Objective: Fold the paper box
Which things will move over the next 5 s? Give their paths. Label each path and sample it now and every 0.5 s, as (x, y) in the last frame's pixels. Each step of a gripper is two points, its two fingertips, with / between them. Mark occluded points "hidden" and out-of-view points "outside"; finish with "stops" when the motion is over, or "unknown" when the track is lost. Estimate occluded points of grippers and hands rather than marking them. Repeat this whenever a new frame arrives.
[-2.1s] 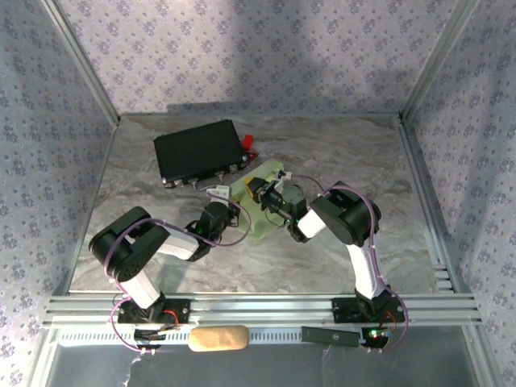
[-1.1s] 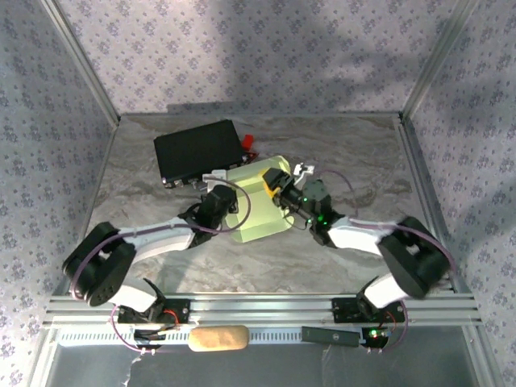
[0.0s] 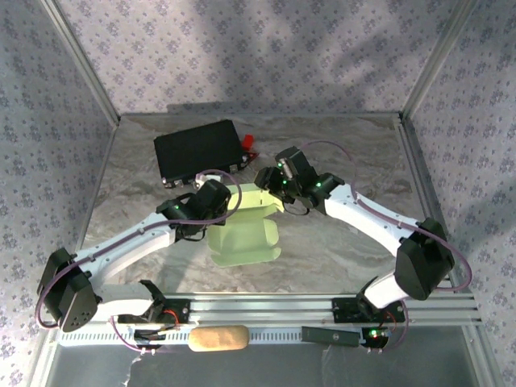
light green paper box: (244, 223) (246, 222) (247, 220) (248, 219) (249, 217) (249, 217) (249, 218) (248, 218) (248, 213) (250, 206) (251, 207)
robot's left gripper: (215, 207)/(215, 207) (216, 206)/(217, 206) (215, 206)/(216, 206) (217, 205)/(217, 205) (218, 201)/(218, 201) (218, 202)/(218, 202) (219, 202)/(219, 202) (219, 202)/(219, 202) (217, 201)/(217, 201) (227, 184)/(227, 184) (231, 187)/(231, 187)
robot's right gripper: (259, 181)/(272, 188) (254, 183)/(263, 188) (256, 182)/(258, 184) (269, 184)/(282, 192) (272, 211)/(285, 216) (269, 202)/(280, 206) (257, 197)/(268, 201) (251, 201)/(262, 204) (272, 182)/(284, 181) (306, 171)/(309, 172) (294, 181)/(296, 180)

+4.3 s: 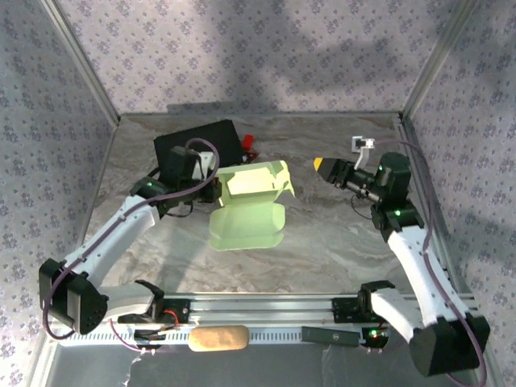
light green paper box: (250, 205) (251, 207) (252, 209) (254, 210) (256, 210) (260, 210) (264, 210) (267, 209) (269, 207) (271, 205) (272, 204)
robot's left gripper: (220, 190)/(221, 190) (231, 187)/(231, 187) (231, 187)/(231, 187) (232, 189)/(232, 189) (232, 190)/(232, 190) (231, 192)/(231, 193) (233, 194)/(233, 194) (234, 194)/(234, 194) (236, 193)/(236, 193) stops
robot's right gripper: (315, 161)/(321, 162) (296, 179)/(299, 178) (287, 182)/(289, 180) (282, 186)/(287, 184) (279, 185)/(286, 182) (279, 184)/(285, 182) (283, 181)/(284, 180) (283, 179)/(285, 178) (284, 175)/(288, 174) (285, 173)/(286, 173) (287, 170)/(291, 170)

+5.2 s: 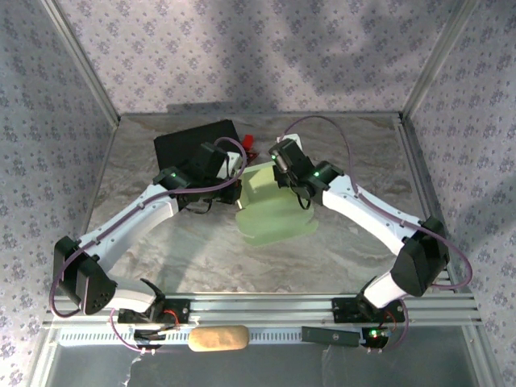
light green paper box: (272, 204) (272, 204) (272, 205) (268, 208) (266, 210) (269, 210) (270, 210) (269, 211) stops
robot's right gripper: (286, 168)/(291, 167) (287, 166)/(288, 166) (286, 164)/(287, 164) (276, 172)/(288, 168) (283, 193)/(297, 189) (289, 193)/(294, 191) (290, 189)/(292, 188) (291, 186)/(292, 185) (276, 189)/(292, 185) (287, 194)/(299, 191) (287, 186)/(291, 185)

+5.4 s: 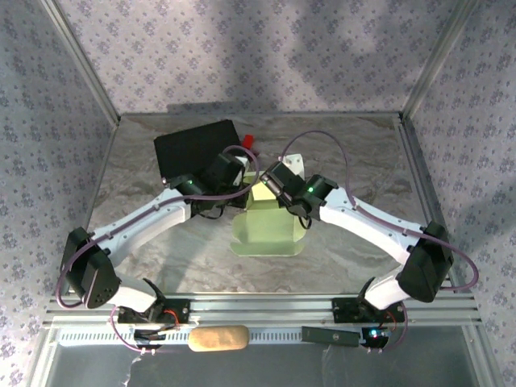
robot's left gripper: (244, 193)/(244, 193) (243, 190)/(248, 191) (245, 194)/(249, 195) (248, 195)/(249, 195) (248, 200)/(251, 200) (246, 198)/(247, 199) (242, 197)/(253, 199) (236, 189)/(251, 192) (237, 185)/(244, 187) stops

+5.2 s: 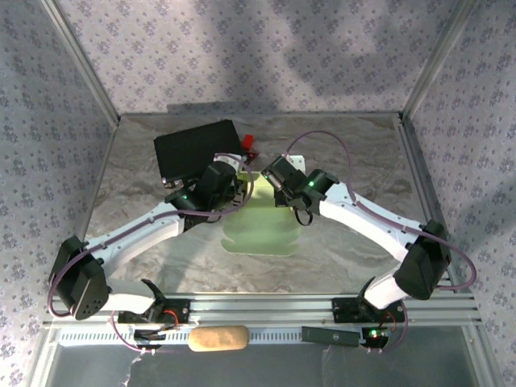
robot's left gripper: (239, 183)/(243, 184) (242, 180)/(243, 181) (239, 184)/(248, 186) (233, 187)/(246, 191) (233, 197)/(241, 199) (236, 201)/(241, 202) (238, 201)/(238, 201) (234, 199)/(234, 199) (233, 192)/(235, 192) (234, 190)/(235, 191) (224, 189)/(238, 192)

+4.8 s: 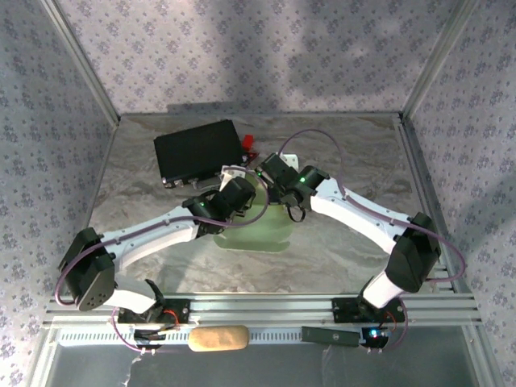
light green paper box: (254, 211) (254, 212) (254, 212) (269, 204) (275, 204) (277, 207) (280, 210) (282, 210) (284, 210) (282, 223) (273, 220)
robot's left gripper: (230, 191)/(236, 192) (219, 178)/(237, 181) (223, 180)/(239, 183) (220, 177)/(236, 178) (212, 184)/(229, 182) (214, 191)/(232, 190) (219, 194)/(239, 194) (240, 207)/(263, 208) (250, 199)/(263, 200) (257, 201)/(258, 201) (263, 191)/(263, 191)
robot's right gripper: (282, 191)/(284, 191) (282, 191)/(284, 191) (282, 191)/(284, 191) (296, 203)/(298, 204) (296, 225)/(297, 227) (294, 228)/(298, 237) (303, 205)/(308, 223) (319, 182)/(332, 188) (323, 193)/(334, 196) stops

